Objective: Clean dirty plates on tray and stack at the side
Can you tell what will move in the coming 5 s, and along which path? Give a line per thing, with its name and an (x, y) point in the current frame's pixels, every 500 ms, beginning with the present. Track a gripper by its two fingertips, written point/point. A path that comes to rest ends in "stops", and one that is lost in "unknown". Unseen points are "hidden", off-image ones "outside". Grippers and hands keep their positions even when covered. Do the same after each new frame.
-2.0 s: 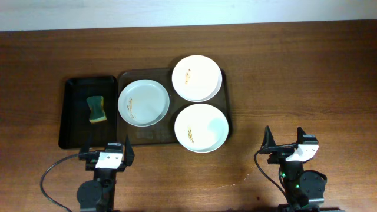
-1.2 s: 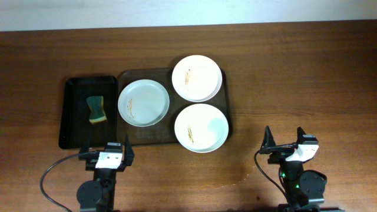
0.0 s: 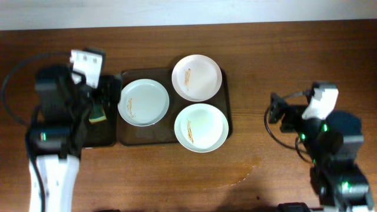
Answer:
green and yellow sponge: (97, 110) (97, 110) (97, 110) (97, 110) (97, 110) (97, 108) (102, 101) (134, 106) (139, 105) (131, 105) (139, 106)
robot's left gripper: (82, 65)/(118, 73) (115, 80)/(141, 84) (61, 113)/(85, 100) (64, 113)/(84, 102) (76, 112)/(93, 104) (96, 110)/(101, 109) (105, 96)/(105, 96) (134, 107)/(134, 107) (128, 97)/(128, 97) (139, 98)/(139, 98) (135, 115)/(135, 115)
robot's right gripper: (272, 94)/(306, 94) (236, 64)/(258, 66) (166, 91)/(179, 91) (165, 98)/(172, 98) (166, 100)/(166, 100) stops

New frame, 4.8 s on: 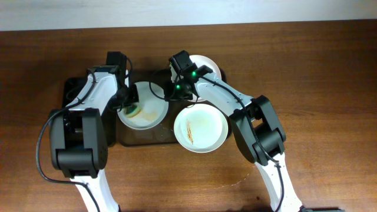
green and yellow sponge: (133, 105) (148, 106) (142, 111) (118, 92) (101, 89) (98, 88) (98, 87) (98, 87) (98, 87) (108, 82) (133, 69)
pale blue plate: (143, 105) (143, 104) (143, 108) (142, 106) (144, 108) (152, 82) (158, 61) (154, 70) (145, 95) (141, 110) (141, 110)
robot's left gripper: (130, 105)/(130, 105) (149, 104)/(149, 104) (132, 116)/(132, 116) (122, 89)/(122, 89) (98, 89)/(98, 89) (97, 84)/(97, 84) (97, 84)/(97, 84) (97, 84)/(97, 84) (97, 83)/(97, 83) (98, 82)/(98, 82) (130, 64)/(130, 64)
robot's right gripper: (166, 98)/(166, 98) (166, 98)/(166, 98) (165, 99)/(166, 99) (166, 100)/(166, 100) (164, 106)/(165, 106) (178, 73)/(178, 73) (174, 65)/(174, 65) (169, 68)/(169, 68) (166, 90)/(166, 90) (173, 84)/(188, 83) (213, 74)/(225, 76)

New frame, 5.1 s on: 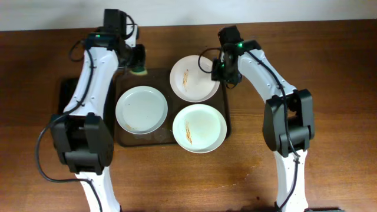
green and yellow sponge: (138, 67) (119, 69) (100, 71) (92, 72) (92, 72) (92, 72) (92, 72) (92, 71) (93, 69) (96, 67) (98, 66)
pale blue plate: (141, 110) (141, 110) (141, 110) (138, 110) (156, 92) (177, 67) (224, 69) (270, 89) (267, 95) stops
pale pink plate: (195, 78) (191, 79) (186, 81) (186, 80) (186, 80) (186, 80) (186, 80) (186, 80) (186, 80) (180, 79) (166, 90)
robot's left gripper: (137, 61)/(137, 61) (154, 59)/(154, 59) (99, 65)/(99, 65) (90, 68)/(90, 68) (90, 67)/(90, 67) (90, 66)/(90, 66) (90, 66)/(90, 66) (90, 66)/(90, 66) (90, 65)/(90, 65) (96, 60)/(96, 60) (96, 60)/(96, 60)
robot's right gripper: (214, 78)/(224, 79) (208, 86)/(211, 86) (174, 92)/(189, 91) (161, 111)/(164, 110) (182, 81)/(183, 81) (188, 70)/(188, 70) (266, 66)/(266, 66) (295, 101)/(295, 101) (245, 51)/(263, 59) (204, 78)/(211, 80) (184, 96)/(184, 96)

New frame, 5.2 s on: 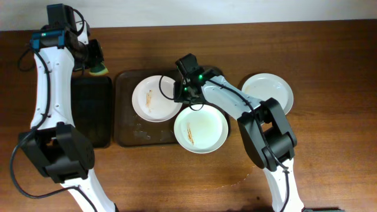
green and yellow sponge: (98, 67) (138, 77) (145, 90) (149, 98) (149, 92) (149, 85) (129, 83) (108, 81) (88, 79) (89, 80) (92, 86)
pale pink plate: (157, 98) (156, 95) (156, 96) (154, 96) (154, 94) (154, 92) (157, 93) (159, 94) (161, 95) (166, 78) (187, 67)
robot's left gripper: (97, 60)/(97, 60) (141, 71)/(141, 71) (147, 88)/(147, 88) (153, 96)/(153, 96) (141, 103)/(141, 103) (146, 83)/(146, 83) (154, 100)/(154, 100) (132, 85)/(132, 85) (86, 75)/(86, 75) (88, 79)/(88, 79) (90, 82)/(90, 82)
robot's right gripper: (176, 96)/(184, 97) (180, 94)/(180, 94) (178, 95)/(181, 95) (178, 95)/(178, 95) (176, 96)/(176, 96) (178, 94)/(178, 94) (176, 96)/(176, 96) (177, 96)/(177, 96) (186, 91)/(186, 91) (175, 74)/(175, 74) (181, 73)/(181, 73)

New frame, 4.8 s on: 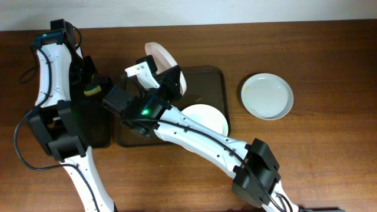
green and yellow sponge: (92, 86) (92, 85) (92, 84) (92, 84) (93, 83) (93, 82) (117, 88) (140, 94) (154, 99) (153, 103) (156, 106)
pale pink plate: (166, 69) (220, 62) (270, 89) (266, 95) stops
pale green plate: (201, 128) (201, 128) (201, 128) (200, 127) (194, 122) (188, 117) (181, 110) (174, 103) (169, 100) (167, 103) (167, 103)
robot's left gripper: (90, 83)/(90, 83) (90, 82)/(90, 82) (90, 81)/(90, 81) (90, 81)/(90, 81) (90, 81)/(90, 81) (91, 79)/(91, 79) (101, 75)/(101, 75) (146, 74)/(146, 74) (163, 98)/(163, 98) (160, 86)/(160, 86) (166, 104)/(166, 104)
robot's right gripper: (179, 67)/(179, 67) (248, 59)/(248, 59) (288, 97)/(295, 100) (229, 107)/(244, 111) (223, 129)/(227, 131) (214, 122)/(214, 122) (194, 102)/(203, 106) (193, 104)/(194, 104) stops

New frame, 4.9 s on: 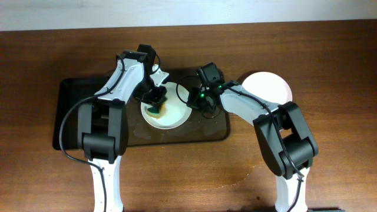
green and yellow sponge: (156, 108) (156, 99) (163, 87) (143, 82) (123, 77) (103, 72) (103, 72) (103, 72) (103, 72) (94, 84) (90, 102)
pale green plate: (167, 105) (170, 95) (173, 92) (178, 84) (184, 77) (190, 69) (205, 72) (220, 74) (256, 85) (265, 93) (266, 95)
robot's left gripper: (161, 106)/(161, 106) (155, 97)/(155, 97) (166, 82)/(166, 82) (148, 69)/(148, 69) (99, 65)/(99, 65) (103, 70)/(103, 70) (103, 70)/(103, 70) (103, 70)/(103, 70) (103, 71)/(103, 71) (98, 83)/(98, 83) (82, 97)/(85, 96)
robot's right gripper: (191, 105)/(191, 105) (193, 102)/(193, 103) (194, 102)/(195, 102) (192, 105)/(192, 105) (210, 93)/(210, 93) (207, 76)/(208, 76) (195, 77)/(195, 77) (231, 77)/(231, 77) (286, 102)/(286, 102) (285, 107)/(288, 109) (284, 82)/(307, 95)

